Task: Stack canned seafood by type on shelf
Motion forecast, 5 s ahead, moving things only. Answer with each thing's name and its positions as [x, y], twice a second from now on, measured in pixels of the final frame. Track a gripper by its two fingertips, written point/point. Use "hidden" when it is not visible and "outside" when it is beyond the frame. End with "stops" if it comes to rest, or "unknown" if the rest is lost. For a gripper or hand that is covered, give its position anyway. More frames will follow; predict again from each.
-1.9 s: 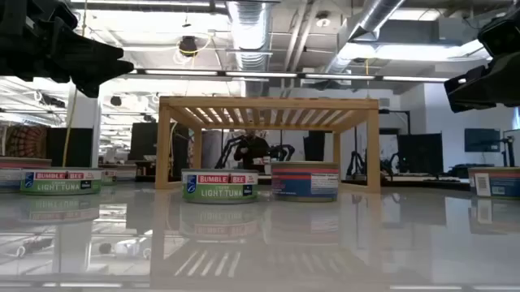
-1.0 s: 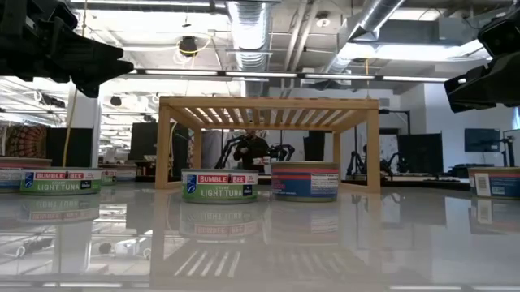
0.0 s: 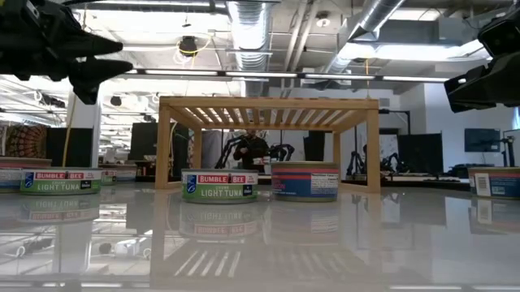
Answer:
robot's left gripper: [131, 73]/[122, 57] [142, 59]/[136, 46] [170, 98]/[176, 86] [191, 140]/[203, 129] [186, 153]/[201, 140] [180, 176]/[200, 165] [192, 175]/[213, 162] [186, 178]/[209, 165] [185, 179]/[208, 166] [183, 180]/[206, 167] [181, 180]/[203, 168]
robot's right gripper: [454, 99]/[448, 101] [453, 99]/[448, 100] [453, 98]/[448, 100] [453, 98]/[447, 100] [453, 98]/[447, 100] [453, 98]/[448, 100] [452, 100]/[446, 100] [450, 97]/[444, 97] [431, 57]/[428, 62] [427, 36]/[423, 42] [367, 22]/[365, 30]

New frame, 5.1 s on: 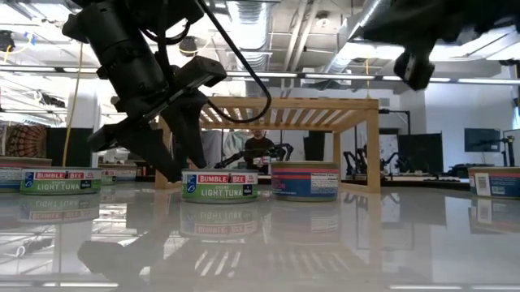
robot's left gripper: [179, 182]/[200, 170] [169, 182]/[188, 170] [144, 164]/[157, 156] [135, 186]/[147, 177] [135, 186]/[145, 177] [135, 186]/[145, 177] [135, 186]/[146, 177] [138, 186]/[149, 177] [142, 184]/[154, 174] [143, 181]/[159, 167] [152, 189]/[171, 171]
robot's right gripper: [361, 36]/[361, 43] [326, 88]/[326, 89] [250, 112]/[253, 116] [249, 151]/[250, 152] [246, 155]/[258, 162] [251, 167]/[264, 175] [255, 173]/[268, 180] [259, 179]/[259, 180] [260, 181]/[260, 181] [261, 181]/[262, 182] [263, 183]/[264, 183]

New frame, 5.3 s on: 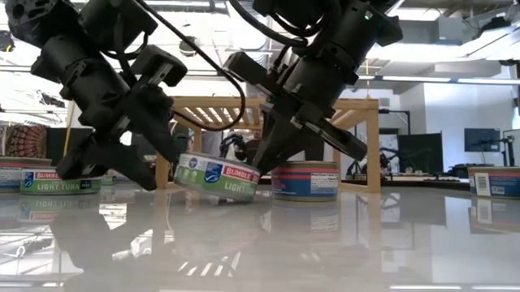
green tuna can: [217, 177] [216, 178] [219, 168] [233, 164] [246, 163] stops
robot's left gripper: [158, 187]/[177, 165] [156, 191]/[175, 171] [155, 192]/[174, 174] [166, 174]/[183, 155] [191, 152]/[206, 130] [192, 152]/[206, 130] [194, 152]/[209, 131] [191, 160]/[210, 132] [216, 119]/[237, 88] [235, 96]/[261, 75] [243, 109]/[274, 98]
robot's right gripper: [266, 184]/[267, 185] [265, 185]/[267, 185] [266, 185]/[267, 186] [269, 190]/[270, 190] [266, 186]/[267, 187] [261, 176]/[263, 177] [266, 172]/[267, 173] [287, 161]/[288, 161] [349, 106]/[350, 107] [414, 116]/[414, 116] [444, 137]/[444, 137]

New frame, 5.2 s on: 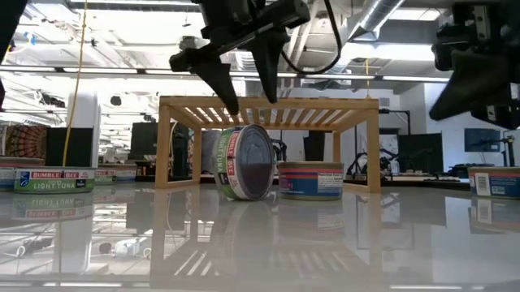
green tuna can: [243, 162] [240, 161] [237, 161] [243, 162] [274, 108] [240, 58] [222, 73] [211, 91] [206, 101] stops
robot's left gripper: [237, 116]/[271, 106] [242, 133]/[278, 122] [230, 150]/[268, 142] [219, 153]/[248, 149] [256, 95]/[273, 84] [224, 58]/[235, 48] [203, 85]/[210, 75] [204, 103]/[208, 93] [204, 110]/[210, 95] stops
robot's right gripper: [430, 116]/[431, 116] [423, 112]/[423, 113] [422, 111]/[423, 112] [422, 111]/[423, 112] [422, 110]/[422, 111] [415, 109]/[415, 110] [391, 112]/[392, 113] [377, 121]/[377, 122] [364, 128]/[365, 129] [359, 121]/[360, 122] [316, 15]/[317, 16]

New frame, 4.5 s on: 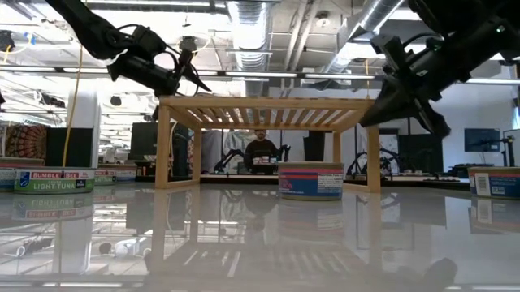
robot's left gripper: [203, 110]/[211, 92] [200, 112]/[209, 95] [200, 113]/[208, 96] [201, 113]/[210, 96] [202, 114]/[211, 96] [203, 113]/[212, 96] [203, 114]/[212, 96] [203, 114]/[212, 96] [203, 114]/[212, 96] [187, 97]/[196, 80] [183, 94]/[192, 77]
robot's right gripper: [359, 121]/[360, 122] [316, 15]/[317, 16] [275, 42]/[278, 44] [235, 63]/[243, 71] [217, 77]/[223, 82] [219, 82]/[222, 85] [219, 81]/[221, 82] [216, 94]/[218, 96] [219, 98]/[221, 100] [219, 99]/[221, 100] [216, 96]/[218, 97]

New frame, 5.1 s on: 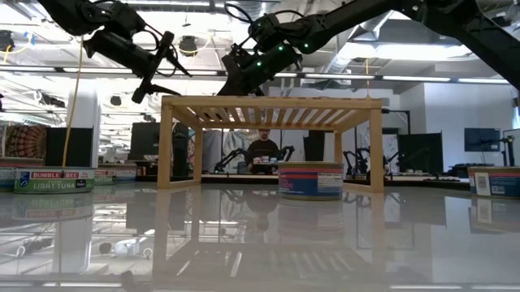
robot's left gripper: [182, 95]/[191, 78] [181, 96]/[191, 79] [178, 82]/[187, 67] [191, 63]/[201, 44] [198, 76]/[216, 48] [212, 136]/[241, 104] [236, 140]/[261, 113] [246, 142]/[269, 117] [247, 143]/[269, 118] stops
robot's right gripper: [217, 95]/[219, 96] [230, 74]/[232, 76] [276, 64]/[277, 66] [330, 36]/[331, 37] [434, 24]/[434, 27] [458, 107]/[461, 111] [377, 129]/[395, 141] [339, 136]/[358, 148] [326, 170]/[344, 180] [335, 173]/[339, 175] [337, 174]/[339, 175]

